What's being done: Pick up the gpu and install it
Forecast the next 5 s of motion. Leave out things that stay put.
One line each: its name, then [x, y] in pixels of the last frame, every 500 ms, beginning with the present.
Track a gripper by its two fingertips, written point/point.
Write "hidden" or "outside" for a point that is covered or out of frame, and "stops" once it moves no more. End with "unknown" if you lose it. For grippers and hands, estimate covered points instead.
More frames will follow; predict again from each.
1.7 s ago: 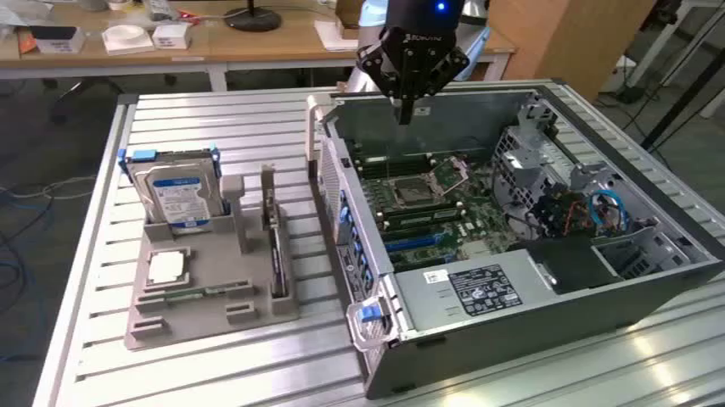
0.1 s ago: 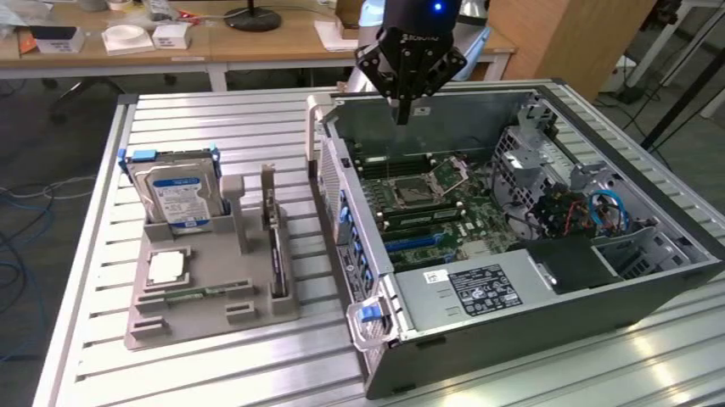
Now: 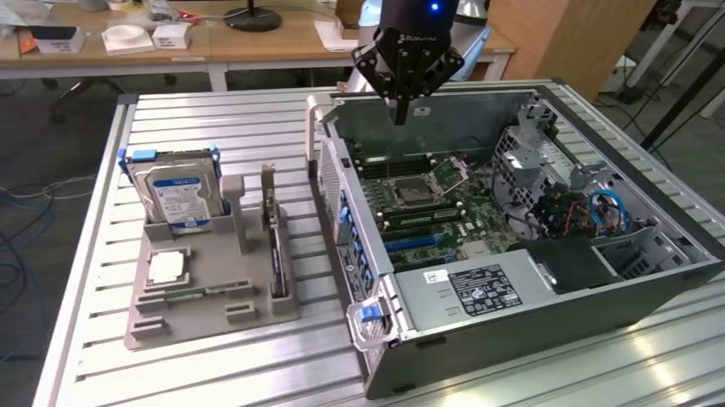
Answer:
gripper: [397, 123]/[397, 123] [391, 123]/[391, 123] [384, 124]/[384, 124] [378, 125]/[378, 125] [373, 126]/[372, 126] [367, 127]/[366, 127] [358, 129]/[358, 129] [349, 130]/[348, 130] [337, 132]/[337, 132] [326, 133]/[325, 133] [315, 135]/[315, 135]

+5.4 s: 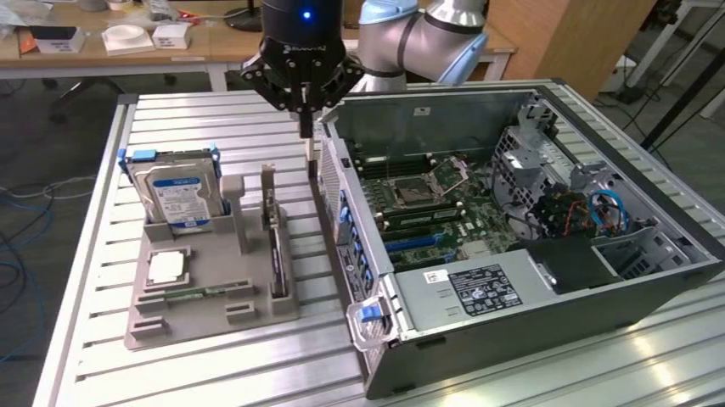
gripper: [308, 136]/[307, 136] [299, 137]/[299, 137] [291, 138]/[290, 138] [282, 140]/[282, 140] [273, 141]/[273, 141] [266, 142]/[265, 142] [261, 143]/[261, 143] [261, 143]/[261, 143] [261, 143]/[261, 143] [268, 143]/[255, 143] [275, 142]/[247, 143]

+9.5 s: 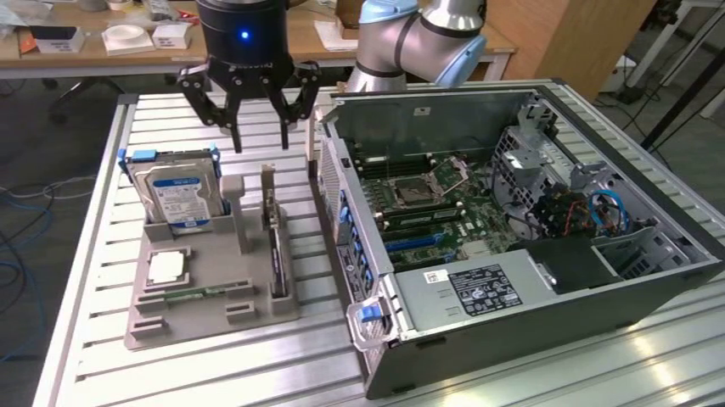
gripper: [282, 147]/[241, 150] [283, 149]/[241, 152] [283, 151]/[241, 154] [283, 153]/[242, 157] [283, 156]/[242, 159] [283, 158]/[242, 161] [283, 160]/[243, 163] [283, 162]/[243, 165] [284, 165]/[244, 168] [285, 170]/[244, 174] [286, 176]/[245, 180]

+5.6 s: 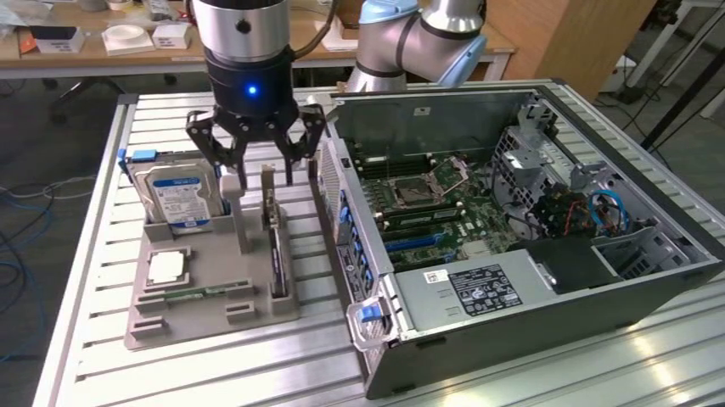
gripper: [287, 182]/[246, 186] [288, 187]/[247, 191] [288, 192]/[248, 196] [289, 196]/[249, 200] [289, 201]/[250, 205] [290, 206]/[250, 210] [290, 211]/[251, 215] [291, 217]/[253, 221] [293, 223]/[254, 228] [294, 228]/[255, 233] [295, 234]/[257, 239]

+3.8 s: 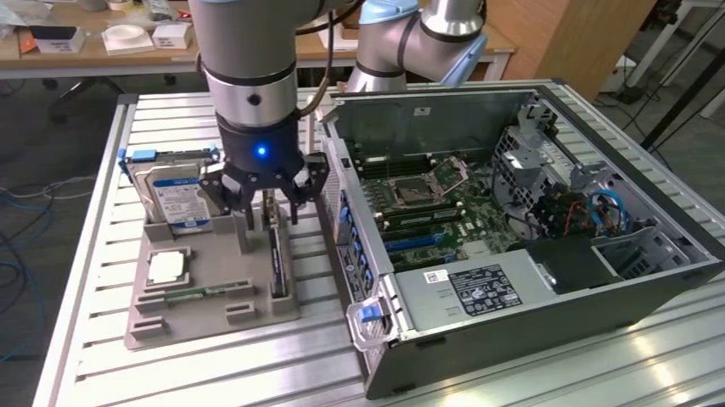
gripper: [292, 221]/[253, 225] [293, 226]/[255, 231] [295, 232]/[256, 236] [295, 237]/[257, 242] [296, 241]/[258, 246] [296, 244]/[259, 249] [296, 247]/[259, 252] stops

